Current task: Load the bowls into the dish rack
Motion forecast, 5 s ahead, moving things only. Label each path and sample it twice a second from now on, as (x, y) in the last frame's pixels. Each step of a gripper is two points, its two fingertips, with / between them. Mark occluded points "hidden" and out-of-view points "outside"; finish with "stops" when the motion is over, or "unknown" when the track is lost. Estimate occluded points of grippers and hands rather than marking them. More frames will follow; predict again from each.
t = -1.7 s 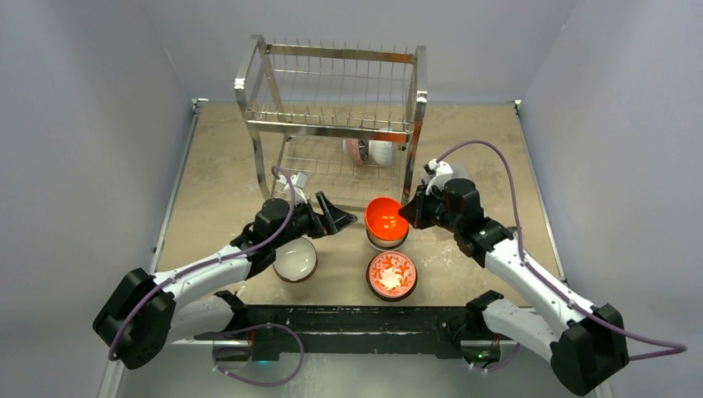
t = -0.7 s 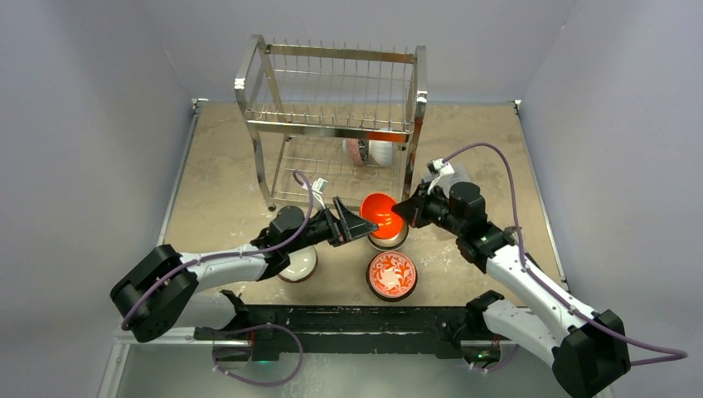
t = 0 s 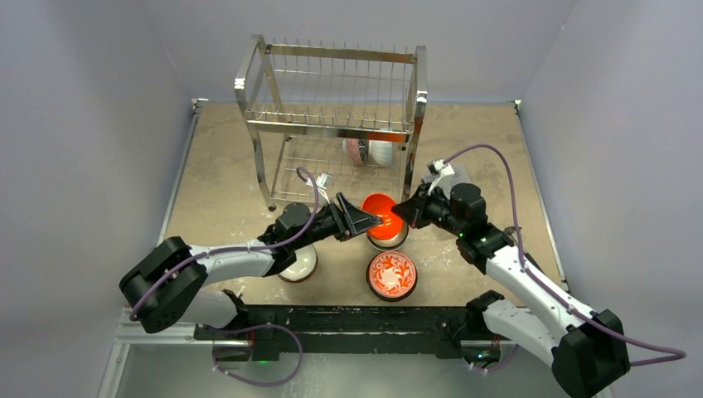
plain orange bowl: (381, 217) (379, 219) (369, 214) (354, 203) (342, 184) (333, 165) (326, 158) (329, 153) stops
robot's left gripper: (374, 224)/(382, 220) (373, 226)/(380, 221) (364, 226)/(372, 220) (344, 209)/(352, 204) (334, 183)/(349, 181) (322, 173)/(338, 169) (313, 161)/(331, 158) (317, 147)/(336, 148) (323, 144)/(341, 148) (309, 144)/(338, 146) (303, 170)/(333, 169)
robot's right gripper: (392, 208)/(392, 207) (386, 210)/(395, 207) (382, 213)/(399, 207) (383, 213)/(404, 206) (385, 213)/(407, 205) (387, 214)/(410, 207) stops

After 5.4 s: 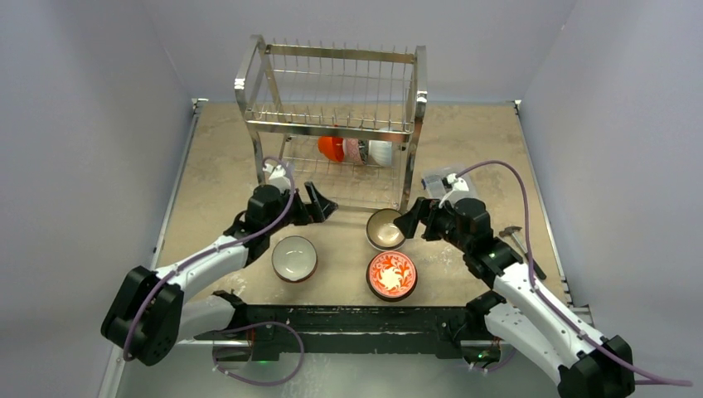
robot's left gripper: (313, 207)/(336, 205) (325, 210)/(341, 206) (326, 211)/(340, 207) (327, 210)/(340, 206) (329, 214)/(341, 209) (344, 227)/(357, 223) (353, 229)/(364, 224) (368, 232)/(377, 229) (378, 236)/(385, 232) (380, 236)/(385, 231) (374, 240)/(383, 236)
robot's right gripper: (395, 220)/(420, 218) (398, 221)/(417, 223) (399, 223)/(410, 224) (404, 225)/(406, 225) (404, 225)/(404, 225) (402, 225)/(402, 225) (402, 219)/(402, 219) (399, 221)/(399, 221) (398, 220)/(398, 220) (399, 219)/(400, 219) (391, 213)/(404, 212)

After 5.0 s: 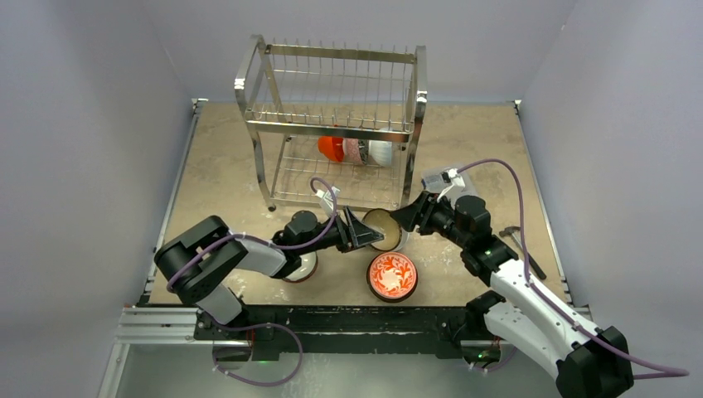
dark bowl with beige inside: (381, 230) (364, 216) (348, 207) (341, 190) (346, 171) (343, 171) (342, 172) (343, 170) (339, 172) (332, 181) (339, 200)
robot's left gripper: (375, 240)/(383, 236) (362, 229)/(372, 226) (339, 217)/(352, 214) (326, 194)/(342, 193) (328, 179)/(329, 179) (327, 179)/(331, 179) (323, 180)/(341, 170) (332, 183)/(344, 170) (327, 183)/(340, 171) (322, 191)/(323, 190) (330, 201)/(332, 201)

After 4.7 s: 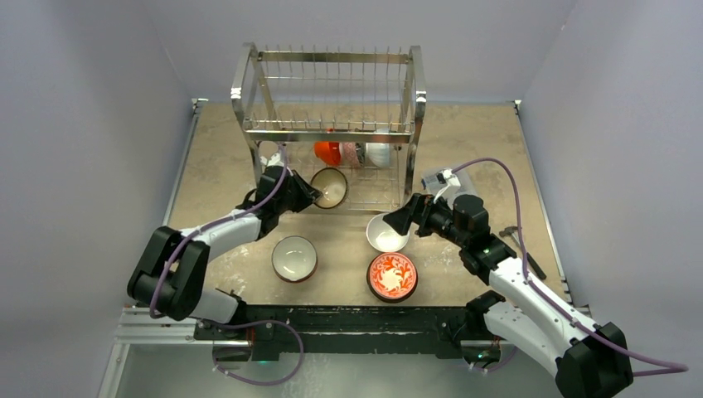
dark bowl with beige inside: (328, 188) (346, 208) (368, 223) (380, 227) (378, 234) (380, 233) (380, 234) (379, 234) (374, 234) stops
robot's left gripper: (319, 194)/(321, 193) (334, 209)/(337, 208) (354, 218)/(356, 218) (351, 212)/(376, 213) (347, 220)/(367, 221) (357, 226)/(374, 228) (366, 234)/(380, 236) (368, 235)/(379, 236) (362, 237)/(373, 235) stops
robot's right gripper: (384, 216)/(406, 214) (379, 218)/(398, 213) (375, 222)/(391, 218) (387, 226)/(387, 226) (385, 229)/(386, 229) (386, 230)/(387, 229) (386, 231)/(386, 231) (382, 230)/(387, 229) (376, 224)/(391, 221) (379, 222)/(389, 219) (385, 223)/(386, 223)

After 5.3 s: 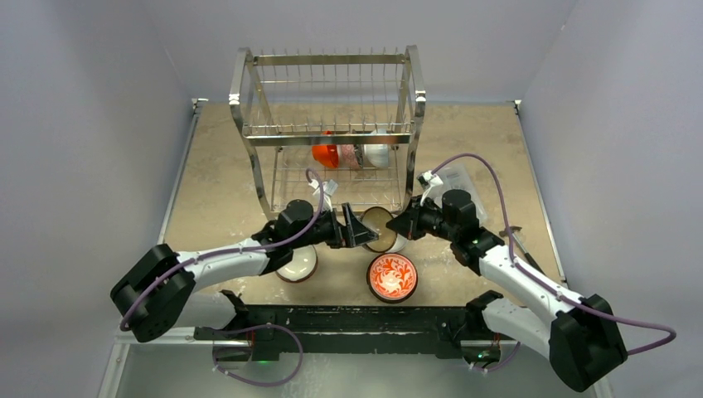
dark bowl with beige inside: (378, 229) (378, 229) (378, 228) (377, 231) (374, 233) (369, 230) (359, 226) (349, 222) (347, 209) (353, 194) (359, 188)
robot's left gripper: (361, 236)/(377, 236) (368, 238)/(382, 239) (367, 234)/(379, 234) (365, 238)/(376, 237) (365, 239)/(377, 238) (359, 235)/(371, 234) (346, 231)/(359, 229) (336, 231)/(351, 229) (335, 209)/(353, 208) (336, 199)/(355, 200) (344, 188)/(363, 190)
robot's right gripper: (388, 223)/(388, 222) (388, 223)/(388, 222) (388, 221)/(388, 221) (384, 219)/(390, 217) (384, 218)/(390, 216) (384, 216)/(402, 211) (397, 200)/(421, 200) (399, 187)/(405, 185) (385, 194)/(390, 192) (381, 196)/(391, 192) (385, 201)/(397, 196)

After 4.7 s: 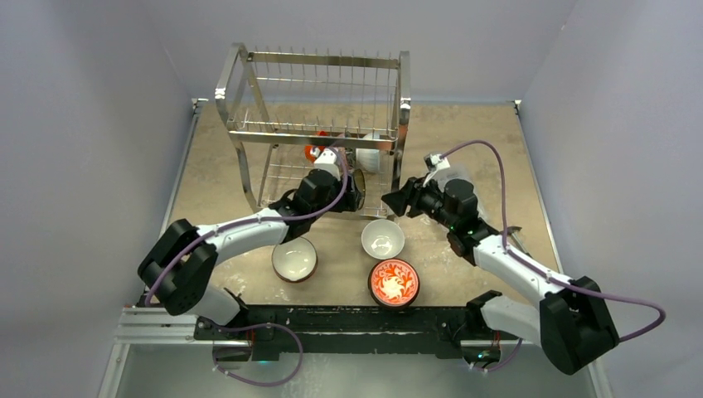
robot's left gripper: (341, 192)/(361, 194) (349, 186)/(370, 190) (354, 189)/(375, 195) (358, 190)/(379, 196) (359, 193)/(389, 201) (342, 204)/(373, 209) (328, 224)/(356, 226) (340, 233)/(364, 231) (346, 235)/(364, 234) (364, 237)/(376, 241) (370, 233)/(383, 235)
robot's right gripper: (382, 197)/(393, 193) (385, 206)/(398, 201) (389, 216)/(402, 211) (388, 218)/(402, 214) (388, 227)/(403, 224) (390, 229)/(405, 229) (390, 242)/(401, 243) (394, 241)/(395, 241) (394, 230)/(395, 230) (389, 228)/(390, 227) (385, 225)/(385, 225)

